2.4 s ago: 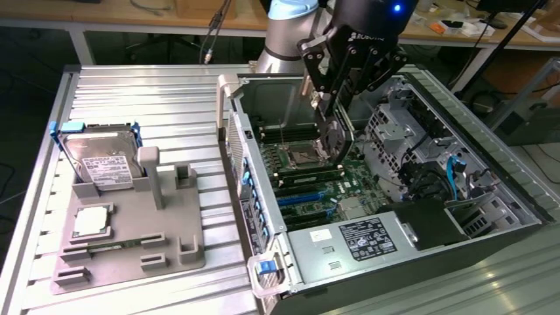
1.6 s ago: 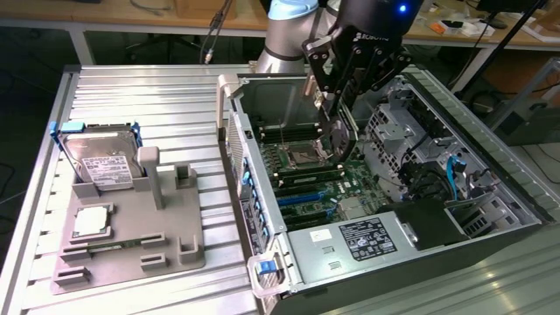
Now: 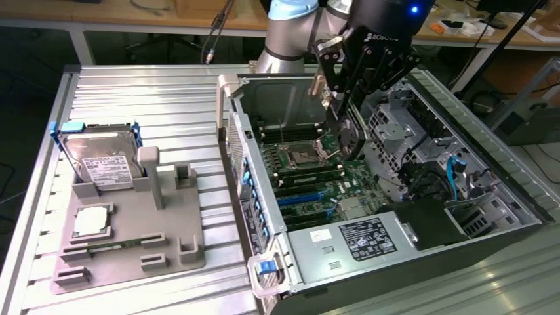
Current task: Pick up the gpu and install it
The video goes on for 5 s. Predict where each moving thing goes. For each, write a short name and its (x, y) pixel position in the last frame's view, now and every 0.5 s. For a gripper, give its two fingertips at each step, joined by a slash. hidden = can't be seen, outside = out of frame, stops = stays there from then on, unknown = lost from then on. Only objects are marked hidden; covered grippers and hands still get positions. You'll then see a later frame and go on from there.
graphics card with black fan: (341, 117) (342, 117) (344, 116) (346, 116) (348, 115) (351, 115) (354, 114) (356, 114) (359, 114) (361, 114) (364, 113)
gripper: (350, 109)/(339, 109) (352, 109)/(341, 109) (354, 109)/(343, 109) (356, 108)/(345, 109) (359, 108)/(348, 109) (361, 108)/(350, 108) (364, 108)/(353, 108) (367, 108)/(356, 108) (368, 108)/(358, 108) stops

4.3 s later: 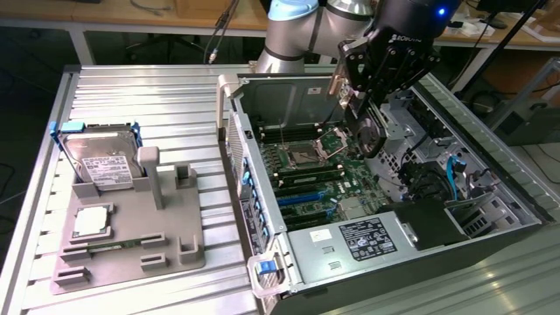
graphics card with black fan: (361, 114) (363, 113) (365, 113) (367, 113) (369, 112) (371, 112) (373, 112) (374, 112) (376, 111) stops
gripper: (370, 108)/(359, 108) (372, 107)/(361, 108) (374, 107)/(363, 108) (376, 107)/(366, 107) (379, 107)/(368, 107) (381, 107)/(371, 107) (383, 107)/(373, 107) (385, 107)/(374, 107) (386, 107)/(376, 107) stops

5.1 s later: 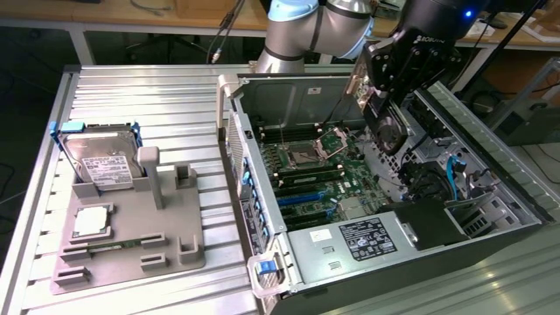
graphics card with black fan: (381, 110) (383, 110) (385, 110) (387, 109) (389, 109) (390, 109) (391, 108) (393, 108) (395, 108) stops
gripper: (389, 106)/(379, 107) (391, 106)/(381, 106) (394, 106)/(384, 106) (397, 106)/(387, 106) (398, 106)/(388, 106) (400, 106)/(390, 106) (401, 105)/(392, 106) (403, 105)/(393, 106) (405, 105)/(395, 106) stops

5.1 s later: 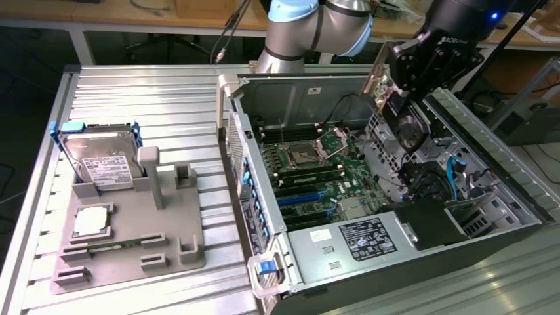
graphics card with black fan: (399, 108) (401, 107) (402, 107) (404, 107) (405, 107) (408, 106) (410, 106) stops
gripper: (409, 105)/(400, 105) (411, 105)/(401, 105) (412, 105)/(403, 105) (414, 105)/(405, 105) (416, 105)/(406, 105) (418, 104)/(408, 105) (420, 104)/(410, 105) (422, 104)/(413, 104) stops

